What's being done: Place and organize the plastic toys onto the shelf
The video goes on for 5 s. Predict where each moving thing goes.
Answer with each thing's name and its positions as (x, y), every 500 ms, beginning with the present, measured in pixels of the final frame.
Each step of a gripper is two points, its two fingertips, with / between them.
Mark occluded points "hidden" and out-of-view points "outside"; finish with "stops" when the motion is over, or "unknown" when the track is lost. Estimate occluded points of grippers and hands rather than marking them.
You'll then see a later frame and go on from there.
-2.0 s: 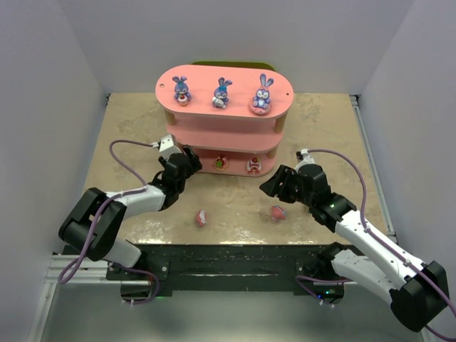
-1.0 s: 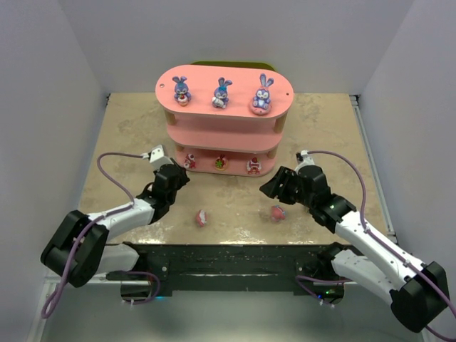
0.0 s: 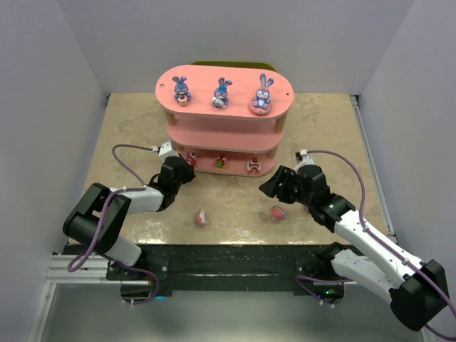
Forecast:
robot's left gripper: (189, 167)/(191, 166) (190, 166)/(192, 165) (186, 170)/(190, 168) (181, 178)/(193, 175) (190, 200)/(208, 201) (194, 213)/(208, 215) (205, 213)/(214, 216) (217, 213)/(224, 220) (221, 213)/(228, 220) (221, 214)/(230, 224) (218, 204)/(235, 223)
robot's right gripper: (260, 187)/(271, 190) (260, 187)/(271, 191) (257, 194)/(268, 196) (235, 219)/(247, 214) (238, 211)/(250, 206) (240, 206)/(254, 202) (244, 205)/(258, 201) (249, 204)/(264, 201) (251, 205)/(266, 202) (252, 205)/(267, 202) (251, 205)/(270, 200)

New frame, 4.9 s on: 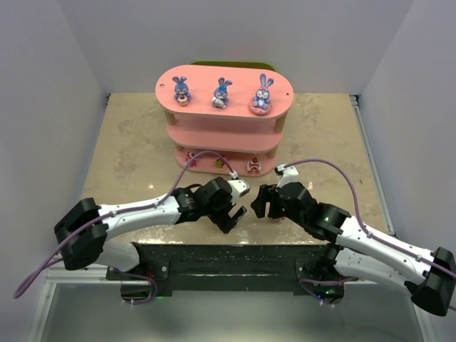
robot's left gripper: (219, 207)/(235, 225) (184, 186)/(208, 195) (149, 193)/(174, 191) stops
robot's right gripper: (252, 204)/(269, 201) (230, 220)/(249, 207) (216, 229)/(233, 212) (211, 224)/(229, 208) (210, 226)/(225, 210) (214, 222)/(226, 211) (220, 191)/(237, 185) (245, 155)/(263, 154) (249, 143)/(267, 142) (249, 138)/(267, 138) (248, 135)/(265, 136)

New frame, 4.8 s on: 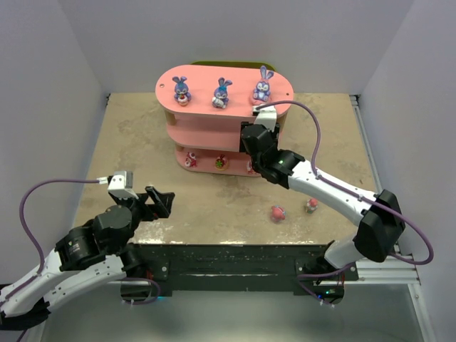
robot's right gripper: (248, 136)/(266, 137) (248, 134)/(266, 135) (247, 134)/(267, 135) (251, 135)/(272, 137) (250, 139)/(274, 139) (261, 138)/(281, 140) (272, 144)/(284, 146) (272, 141)/(284, 143) (273, 140)/(282, 141) (275, 137)/(283, 138) (276, 133)/(282, 135)

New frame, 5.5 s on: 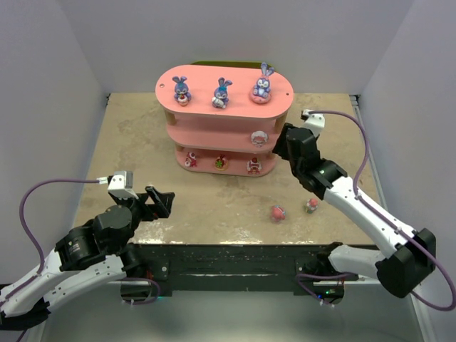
pink toy with blue bow: (277, 213) (277, 213) (276, 214) (263, 218) (244, 220) (235, 217) (233, 217) (233, 217) (234, 215) (247, 237) (263, 266)
robot's right gripper: (279, 140)/(294, 144) (280, 185)/(298, 189) (270, 204)/(285, 207) (259, 212)/(268, 215) (233, 209)/(241, 213) (225, 205)/(247, 206) (226, 229)/(238, 210) (228, 224)/(234, 203) (229, 220)/(235, 209) (239, 203)/(239, 203) (236, 202)/(247, 202)

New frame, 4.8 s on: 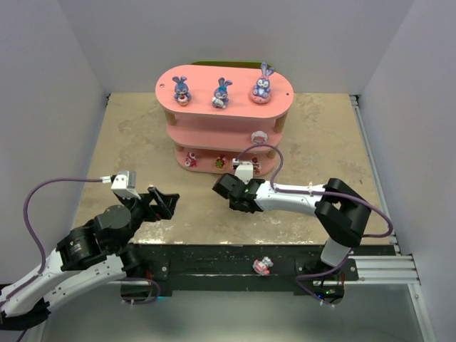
pink toy with blue bow: (262, 266) (265, 267) (265, 267) (265, 267) (267, 268) (270, 268) (259, 257) (234, 234) (223, 224) hidden hidden
robot's left gripper: (154, 193)/(178, 194) (164, 194)/(188, 198) (218, 232)/(233, 241) (247, 250)/(260, 257) (257, 262)/(269, 265) (268, 262)/(270, 263) (259, 251)/(259, 251) (229, 215)/(229, 215) (206, 214)/(224, 218) (209, 219)/(228, 224) (215, 219)/(226, 222)
robot's right gripper: (238, 201)/(241, 201) (238, 199)/(260, 201) (256, 200)/(278, 204) (264, 199)/(285, 203) (268, 202)/(290, 206) (271, 202)/(292, 206) (271, 203)/(292, 205) (250, 207)/(269, 198) (236, 213)/(254, 203) (242, 211)/(261, 203) (243, 211)/(263, 204)

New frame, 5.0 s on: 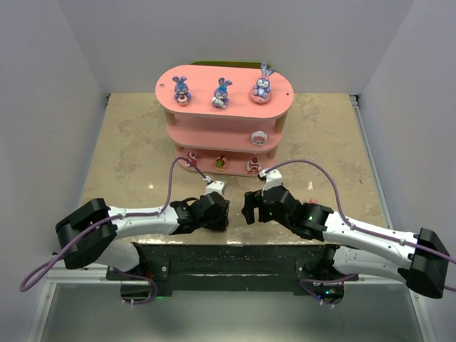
pink toy with blue bow: hidden (219, 219) (221, 212) (224, 210) (224, 209) (222, 212) hidden (239, 182) (240, 178) (239, 176) (238, 173)
robot's left gripper: (214, 219)/(227, 222) (211, 216)/(223, 218) (214, 210)/(224, 211) (217, 213)/(226, 214) (217, 212)/(226, 213) (205, 202)/(224, 203) (188, 185)/(207, 188) (207, 186)/(223, 197) (220, 176)/(241, 191) (223, 166)/(246, 181) (226, 165)/(248, 176)
robot's right gripper: (243, 211)/(263, 204) (237, 217)/(253, 206) (219, 228)/(231, 207) (213, 224)/(226, 201) (212, 220)/(221, 204) (213, 221)/(223, 206) (234, 192)/(246, 190) (233, 175)/(238, 184) (233, 170)/(235, 181) stops

